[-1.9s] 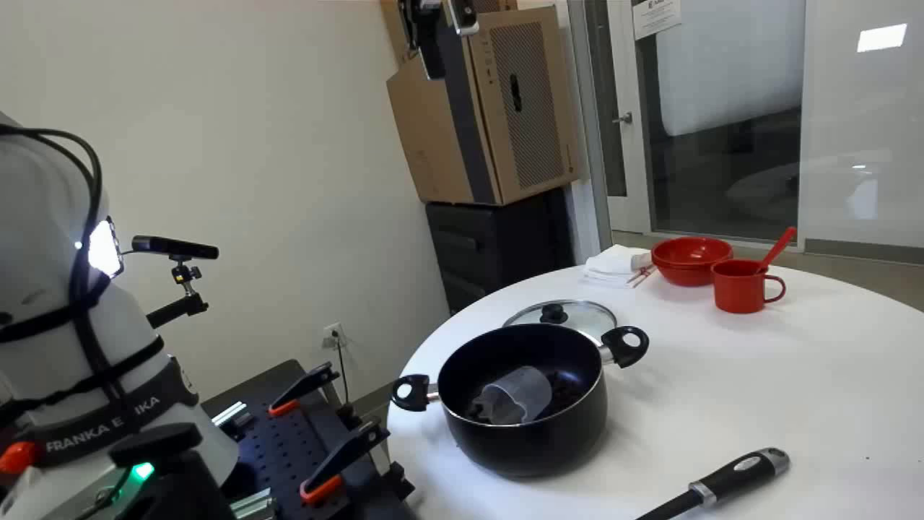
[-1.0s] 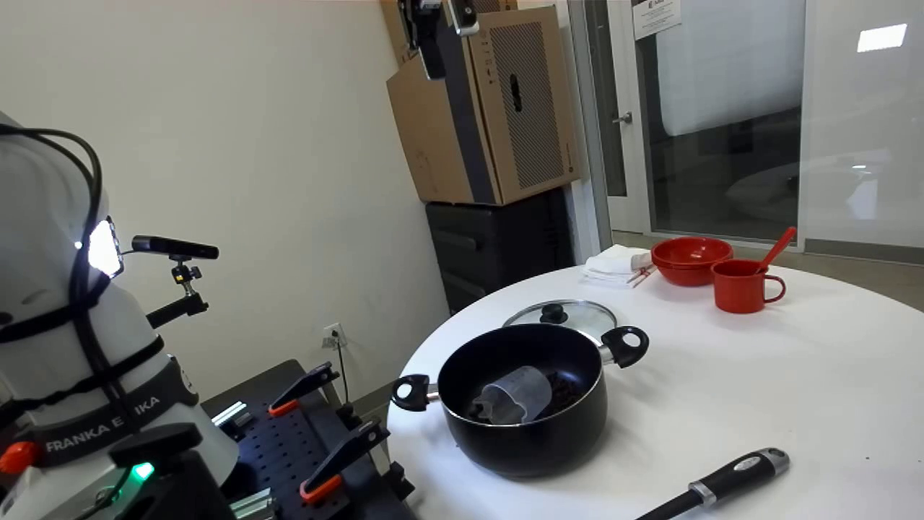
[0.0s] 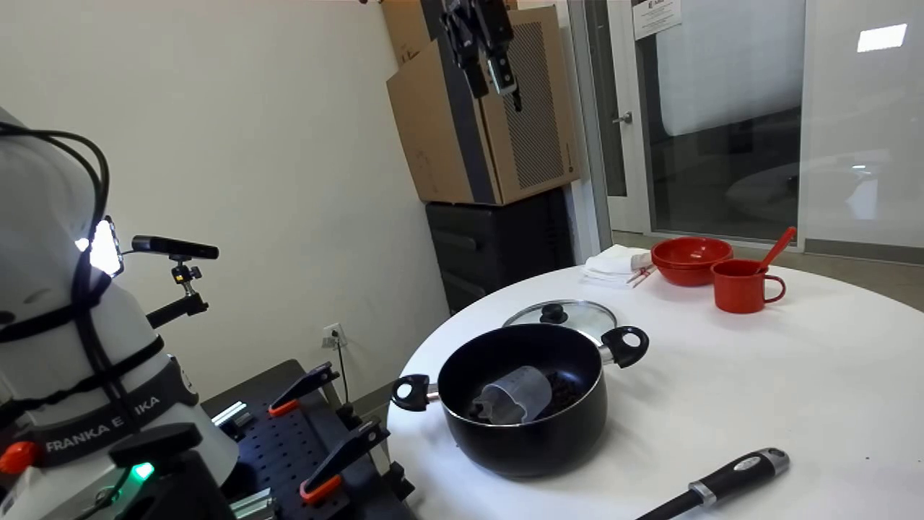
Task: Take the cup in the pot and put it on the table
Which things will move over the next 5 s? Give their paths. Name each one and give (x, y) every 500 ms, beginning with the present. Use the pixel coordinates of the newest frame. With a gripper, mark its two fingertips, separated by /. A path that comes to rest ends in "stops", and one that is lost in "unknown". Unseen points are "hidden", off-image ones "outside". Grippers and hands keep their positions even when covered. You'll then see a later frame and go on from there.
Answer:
gripper: (510, 92)/(485, 97) (515, 161)/(497, 160) (492, 264)/(483, 251) (513, 276)/(492, 266) (520, 271)/(501, 258) (526, 297)/(518, 269) (501, 361)/(504, 325) (502, 380)/(508, 341) (504, 414)/(514, 373) (497, 417)/(505, 390) (499, 398)/(500, 392)

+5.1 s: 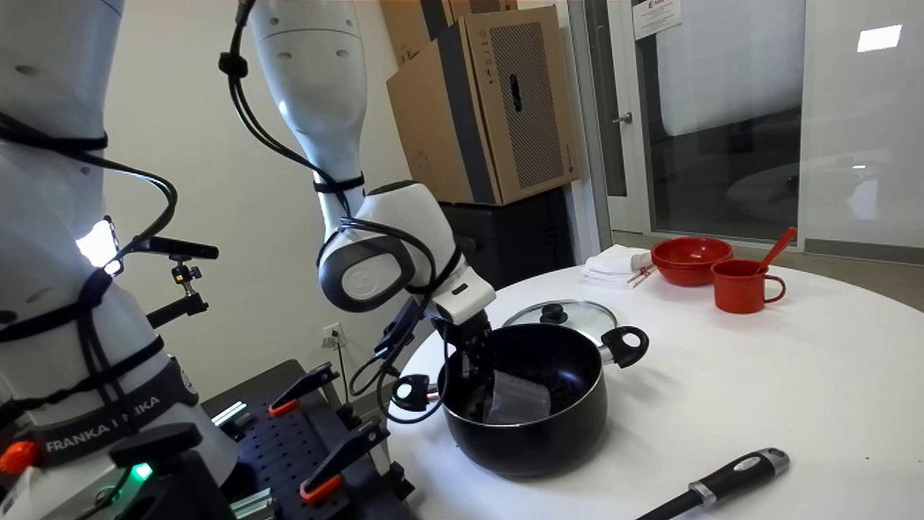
clear plastic measuring cup: (514, 400) (510, 377) (500, 344) (478, 299) (449, 267) (413, 285) (403, 318) (405, 327) (400, 305) (393, 251) (422, 267)
gripper: (498, 391)/(499, 386) (481, 374)/(481, 372) (496, 327)/(496, 325) (472, 284)/(472, 283) (436, 258)/(435, 258) (393, 276)/(393, 276) (387, 317)/(386, 317) (388, 321)/(386, 321) (384, 298)/(383, 298) (377, 246)/(375, 247) (408, 261)/(407, 262)

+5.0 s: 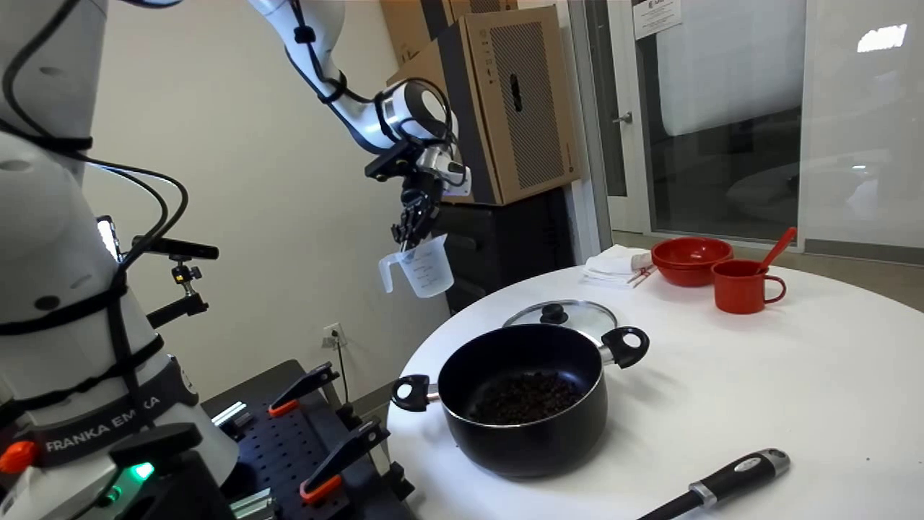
clear plastic measuring cup: (422, 267) (453, 300) (462, 318) (442, 323) (442, 336) (445, 349) (446, 359) stops
gripper: (408, 261)/(407, 262) (440, 292)/(438, 293) (445, 314)/(443, 315) (425, 320)/(423, 321) (433, 322)/(431, 323) (442, 337)/(439, 338) (443, 352)/(440, 353) (449, 349)/(435, 356) (456, 337)/(419, 355) (431, 314)/(388, 331) (412, 290)/(369, 305)

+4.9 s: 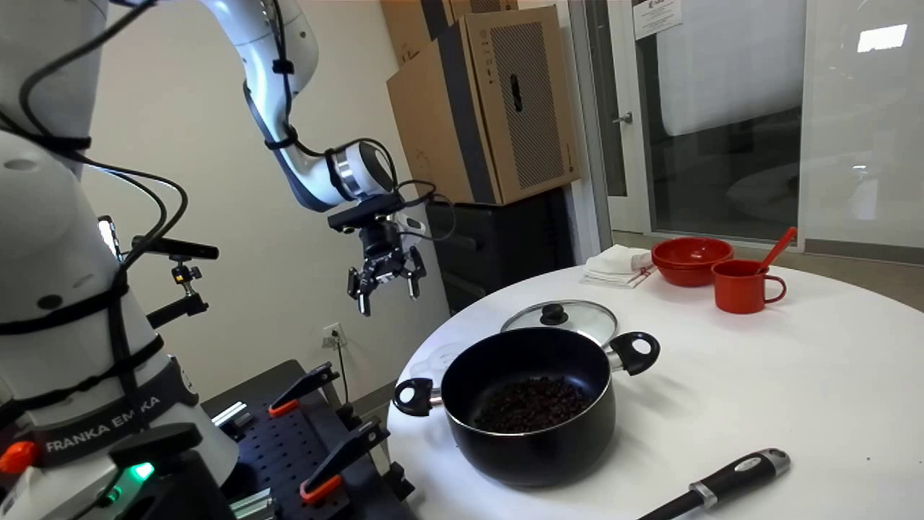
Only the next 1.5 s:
gripper: (415, 298)/(371, 313) (403, 261)/(363, 273) (408, 202)/(375, 211) (429, 151)/(401, 157)

